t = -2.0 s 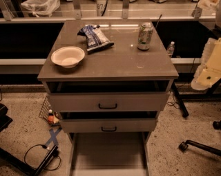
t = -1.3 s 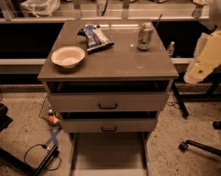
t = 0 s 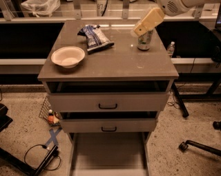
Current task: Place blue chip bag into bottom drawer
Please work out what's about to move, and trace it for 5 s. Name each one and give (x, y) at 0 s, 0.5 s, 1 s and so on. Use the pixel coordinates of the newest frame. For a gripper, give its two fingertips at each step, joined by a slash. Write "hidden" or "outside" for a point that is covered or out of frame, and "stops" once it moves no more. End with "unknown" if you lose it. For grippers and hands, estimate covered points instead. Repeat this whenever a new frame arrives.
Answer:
robot gripper: (134, 35)/(133, 32) (120, 36)/(119, 32) (106, 37)/(105, 33) (94, 39)/(93, 34) (84, 46)/(86, 37) (83, 43)/(86, 34) (82, 42)/(86, 32) (78, 42)/(86, 31) (79, 39)/(86, 31) (83, 35)/(87, 32) (85, 34)/(87, 32)

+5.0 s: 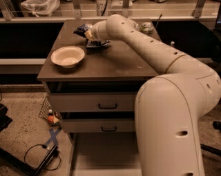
blue chip bag: (93, 36) (92, 32) (96, 20) (106, 12) (126, 11) (138, 32) (136, 70) (130, 105) (125, 122) (124, 125) (125, 134)
robot gripper: (85, 34)/(87, 32) (85, 30)/(87, 28) (88, 17)/(90, 14) (99, 7)/(102, 4) (122, 5)/(125, 2) (134, 28)/(137, 24) (131, 67)/(136, 62) (127, 104)/(132, 99) (123, 121)/(128, 114) (122, 124)/(127, 118) (124, 133)/(127, 126)

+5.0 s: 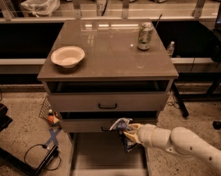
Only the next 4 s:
blue chip bag: (125, 134) (128, 144) (126, 146) (123, 148) (118, 152) (116, 154) stops
robot gripper: (124, 133)/(127, 126) (126, 143)/(130, 137) (124, 145)/(128, 138) (121, 147)/(125, 140) (116, 150)/(120, 144) (115, 152)/(119, 147) stops

